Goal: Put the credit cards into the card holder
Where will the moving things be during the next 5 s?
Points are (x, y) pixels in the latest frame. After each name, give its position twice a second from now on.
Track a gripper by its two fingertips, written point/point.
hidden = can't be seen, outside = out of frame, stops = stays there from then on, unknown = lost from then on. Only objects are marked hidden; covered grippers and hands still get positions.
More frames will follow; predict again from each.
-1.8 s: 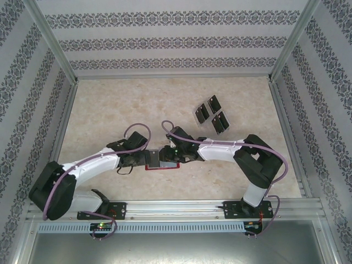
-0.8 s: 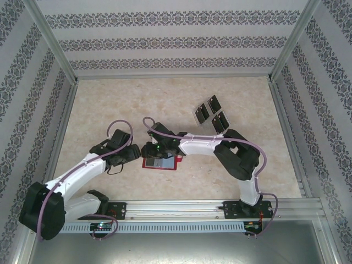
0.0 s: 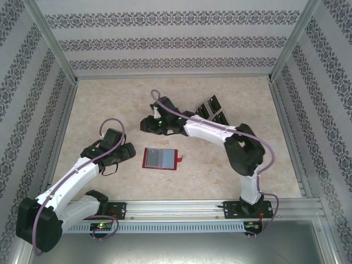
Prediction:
robot's left gripper: (117, 156)/(131, 151) (131, 155)/(145, 151) (138, 158)/(152, 156) (139, 159)/(153, 157) (140, 158)/(154, 156) stops
robot's right gripper: (141, 129)/(146, 130) (183, 126)/(189, 127) (203, 107)/(210, 107) (203, 103)/(208, 102) (205, 104)/(208, 103) (208, 103)/(210, 103) (208, 108)/(211, 108) (208, 103)/(211, 103) (208, 104)/(211, 103) (208, 106)/(211, 105) (209, 106)/(209, 106)

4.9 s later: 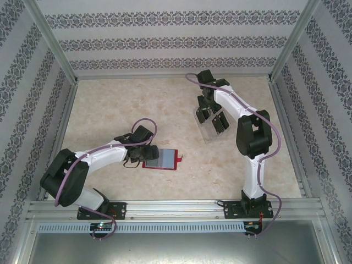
black credit card: (205, 111) (206, 105) (203, 105) (188, 123) (179, 143) (179, 149) (176, 149) (172, 152) (168, 154) (165, 156) (163, 157)
robot's left gripper: (141, 157)/(155, 155) (141, 156)/(155, 154) (140, 150)/(155, 149) (127, 159)/(142, 157) (123, 166)/(138, 164) (129, 168)/(144, 166) (130, 167)/(146, 164) (130, 160)/(146, 158) (134, 159)/(149, 159) (132, 161)/(147, 160) (131, 161)/(146, 160)
robot's right gripper: (209, 106)/(210, 106) (208, 104)/(209, 104) (204, 92)/(204, 92) (191, 120)/(191, 120) (181, 144)/(182, 144) (181, 147)/(181, 147) (178, 149)/(179, 149) (171, 157)/(171, 158) (170, 155)/(170, 155) (168, 155)/(168, 155) (166, 156)/(166, 156)

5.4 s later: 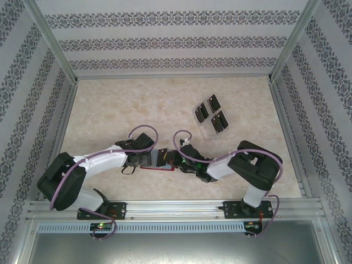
black credit card: (162, 157) (161, 158) (161, 158) (159, 158) (158, 158) (158, 158) (158, 157) (158, 157) (157, 157) (156, 158) (154, 158)
robot's right gripper: (165, 156)/(165, 157) (165, 157)/(165, 157) (163, 157)/(164, 158) (163, 157)/(163, 157) (162, 157)/(162, 157) (161, 157)/(162, 157) (161, 156)/(161, 157) (162, 156)/(163, 156) (161, 157)/(161, 157) (160, 157)/(160, 157) (156, 156)/(159, 158)

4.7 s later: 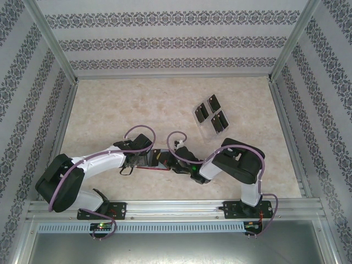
black credit card: (155, 158) (154, 158) (154, 158) (154, 158) (152, 159) (148, 160) stops
robot's left gripper: (126, 161)/(141, 160) (126, 161)/(141, 160) (131, 158)/(146, 157) (142, 157)/(157, 157) (146, 157)/(161, 157) (140, 158)/(155, 159) (135, 158)/(150, 159) (133, 157)/(148, 158) (135, 153)/(150, 153) (140, 154)/(155, 153) (138, 155)/(153, 155)
robot's right gripper: (158, 157)/(158, 157) (156, 156)/(162, 160) (168, 157)/(169, 157) (168, 161)/(168, 161) (168, 161)/(168, 161) (168, 161)/(169, 161) (169, 161)/(169, 161) (169, 160)/(170, 160) (163, 158)/(163, 158) (161, 162)/(162, 162) (161, 162)/(162, 162)

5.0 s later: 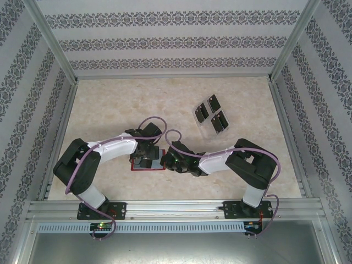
red card holder: (148, 160) (147, 161) (146, 161) (146, 161) (146, 161) (146, 161) (146, 161) (146, 161) (147, 161) (150, 160) (155, 159)
robot's left gripper: (138, 155)/(153, 155) (135, 156)/(150, 156) (129, 156)/(145, 156) (129, 156)/(144, 156) (131, 161)/(146, 160) (131, 161)/(146, 160) (127, 162)/(142, 160) (125, 159)/(141, 157) (128, 161)/(143, 157) (133, 160)/(147, 156) (138, 158)/(152, 154)
robot's right gripper: (161, 162)/(162, 162) (162, 162)/(162, 162) (162, 162)/(162, 162) (158, 160)/(159, 160) (155, 161)/(155, 162) (155, 162)/(156, 162) (156, 162)/(156, 162) (156, 162)/(156, 162) (158, 161)/(158, 161) (163, 160)/(164, 160) (167, 157)/(168, 157)

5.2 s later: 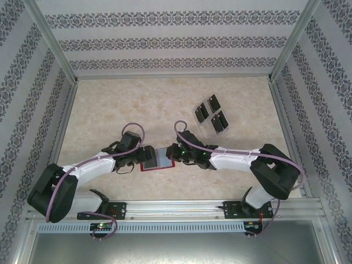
red card holder: (157, 159) (159, 159) (162, 158) (168, 158) (180, 160) (181, 161) (181, 160) stops
black credit card: (150, 159) (152, 158) (155, 157) (158, 157) hidden hidden hidden hidden hidden hidden hidden
robot's left gripper: (139, 158)/(152, 154) (141, 157)/(154, 153) (144, 154)/(157, 149) (154, 153)/(167, 149) (179, 148)/(192, 147) (183, 151)/(196, 150) (159, 140)/(174, 138) (153, 150)/(169, 151) (160, 160)/(175, 164) (160, 163)/(176, 165) (162, 164)/(177, 165)
robot's right gripper: (167, 153)/(167, 153) (171, 159)/(171, 159) (171, 160)/(171, 160) (177, 147)/(177, 147) (208, 145)/(208, 146) (203, 153)/(208, 156) (195, 161)/(202, 164) (192, 158)/(199, 160) (188, 150)/(189, 150) (185, 155)/(185, 155) (182, 154)/(183, 154)

